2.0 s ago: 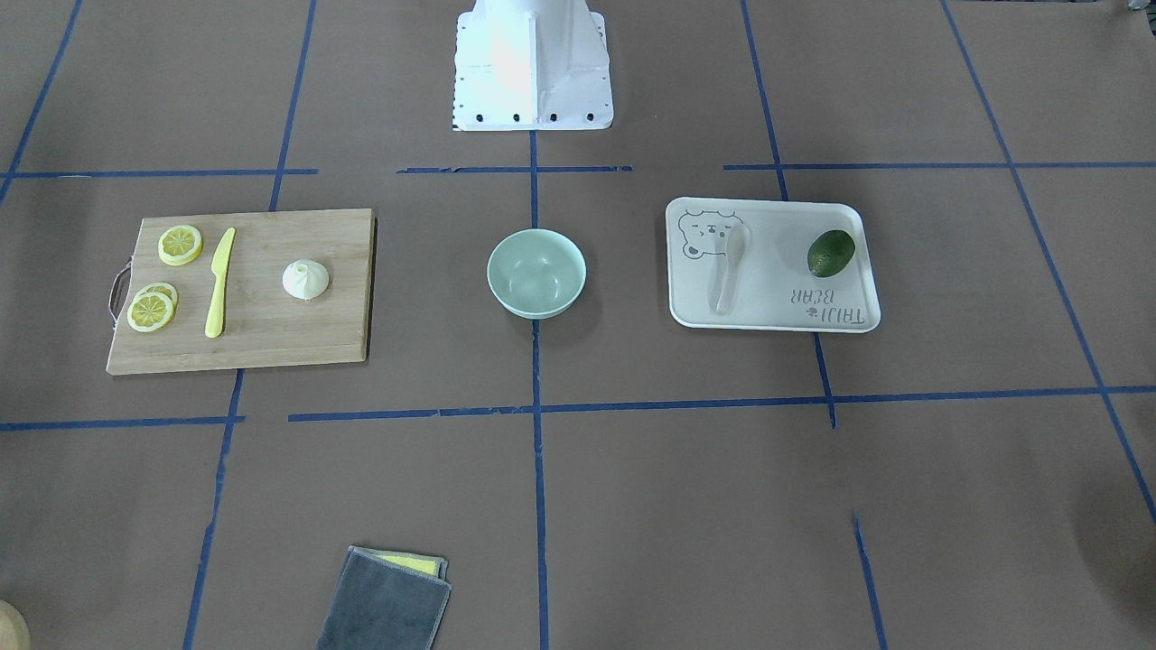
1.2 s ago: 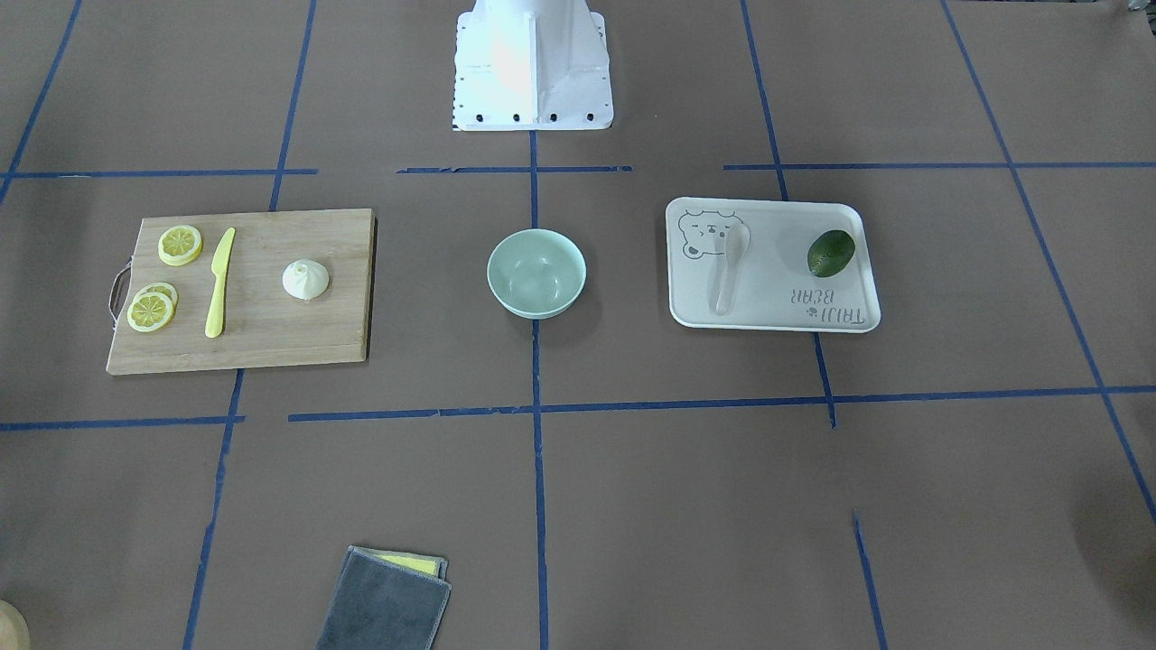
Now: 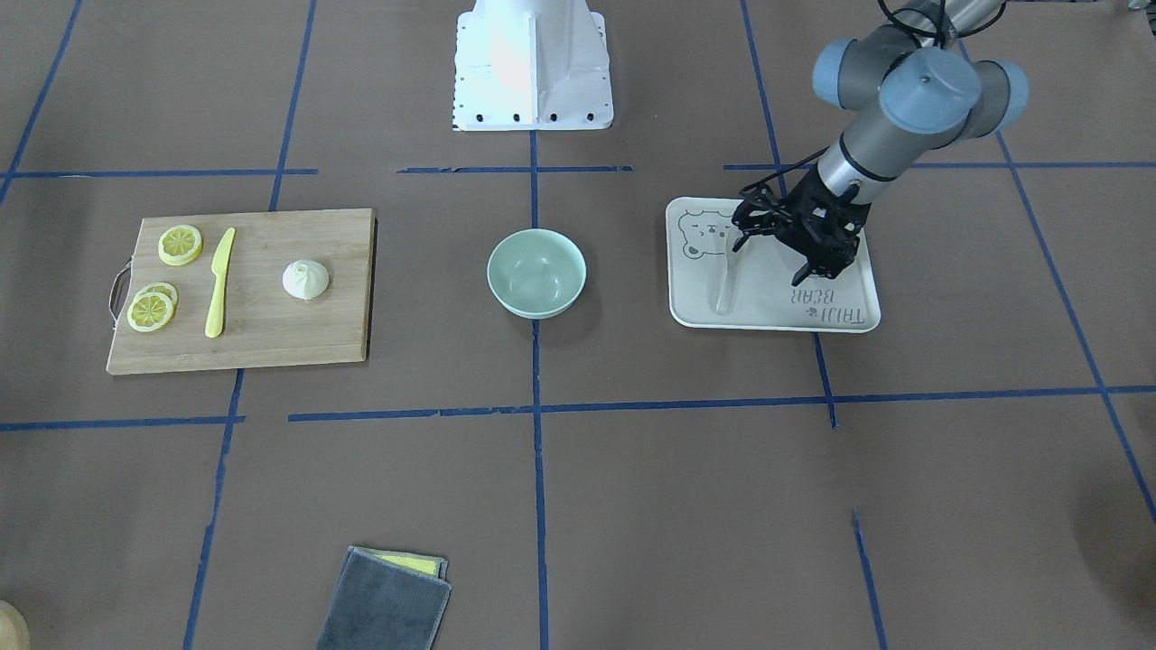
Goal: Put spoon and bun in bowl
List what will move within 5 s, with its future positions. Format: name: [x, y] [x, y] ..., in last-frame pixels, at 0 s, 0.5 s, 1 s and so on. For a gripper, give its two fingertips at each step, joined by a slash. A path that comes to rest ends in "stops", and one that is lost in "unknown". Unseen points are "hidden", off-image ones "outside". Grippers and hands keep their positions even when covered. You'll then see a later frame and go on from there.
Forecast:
white spoon: [730, 265] [730, 265] [730, 265] [729, 266] [728, 267] [717, 270] [627, 275] [545, 281] [543, 289] [541, 298] [540, 300]
robot's left gripper: [794, 281]/[740, 249] [761, 276]/[706, 254] [759, 277]/[704, 263] [756, 278]/[709, 267] [738, 277]/[722, 273] [726, 271]/[715, 268] [642, 271]/[629, 269] [549, 276]/[536, 273] [544, 278]/[531, 276] [577, 278]/[527, 269] [648, 284]/[588, 267]
robot's right gripper: outside outside outside outside outside outside outside outside outside outside [52, 290]/outside

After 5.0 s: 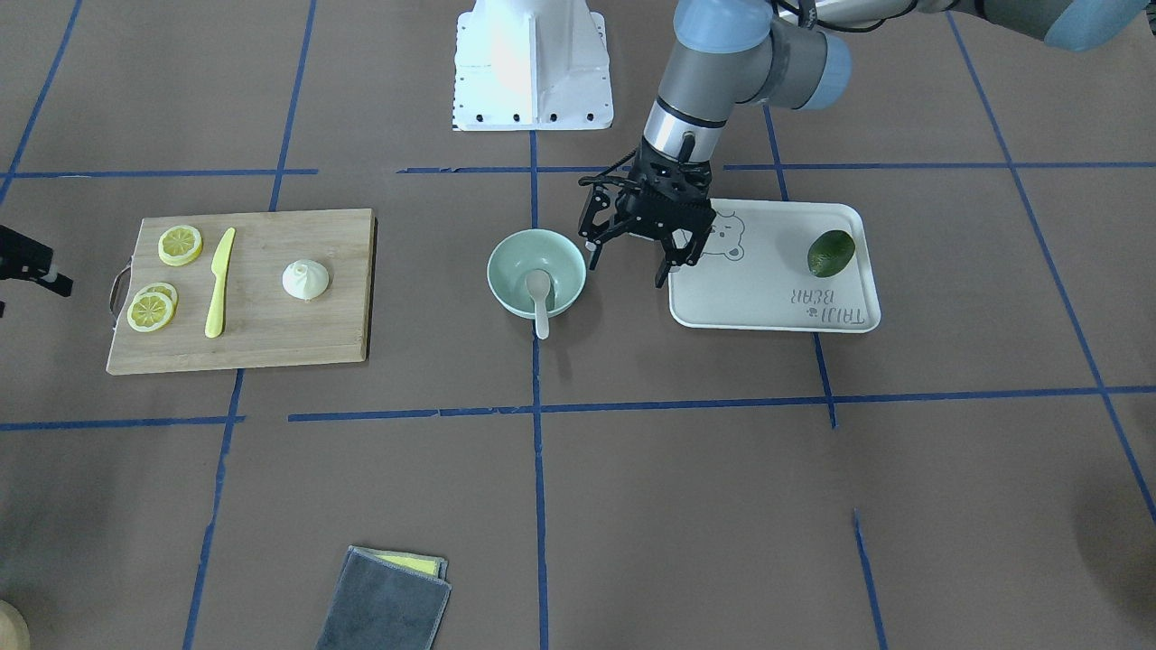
white round bun: [305, 278] [305, 278] [305, 278] [305, 278] [305, 278] [305, 278] [305, 278] [313, 278] [333, 276] [353, 275] [394, 269]
robot's left gripper: [655, 284]/[594, 267] [686, 281]/[623, 263] [689, 282]/[625, 263] [690, 281]/[625, 263] [691, 281]/[625, 262] [695, 282]/[629, 263] [695, 281]/[630, 263] [695, 281]/[630, 263] [695, 281]/[629, 263] [696, 276]/[630, 256] [739, 260]/[670, 238]
robot's right gripper: [70, 291]/[6, 312] [263, 281]/[207, 293] [312, 266]/[257, 273] [324, 267]/[267, 271] [331, 269]/[274, 273] [335, 277]/[281, 280] [330, 283]/[283, 285] [329, 283]/[282, 285] [329, 284]/[287, 286] [332, 284]/[315, 285] [435, 264]/[414, 264]

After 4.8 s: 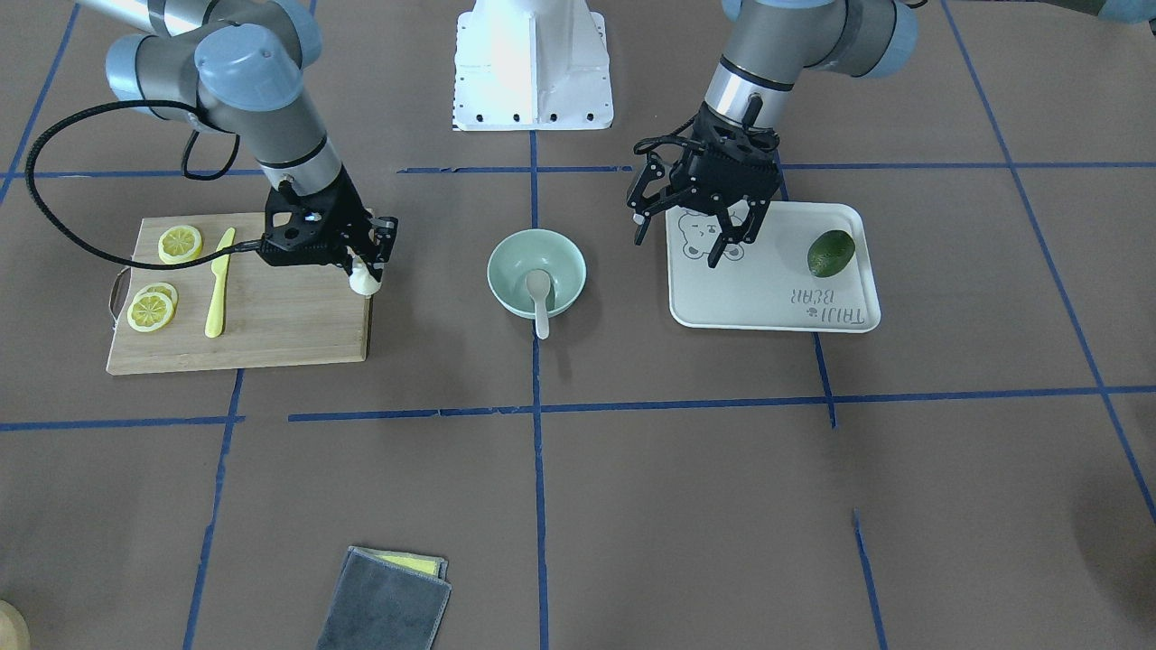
white round bun: [363, 274] [424, 264] [486, 254] [523, 250] [526, 256] [528, 262] stops
robot's left gripper: [709, 265]/[641, 244] [777, 258]/[706, 235] [854, 258]/[779, 231] [863, 261]/[787, 234] [864, 261]/[788, 234] [918, 265]/[839, 240] [1077, 276]/[991, 248] outside outside outside outside
robot's right gripper: [376, 279]/[357, 280] [487, 255]/[465, 255] [531, 252]/[506, 251] [541, 256]/[515, 255] [555, 258]/[511, 257] [535, 259]/[473, 256] [313, 260]/[248, 257] outside outside outside outside

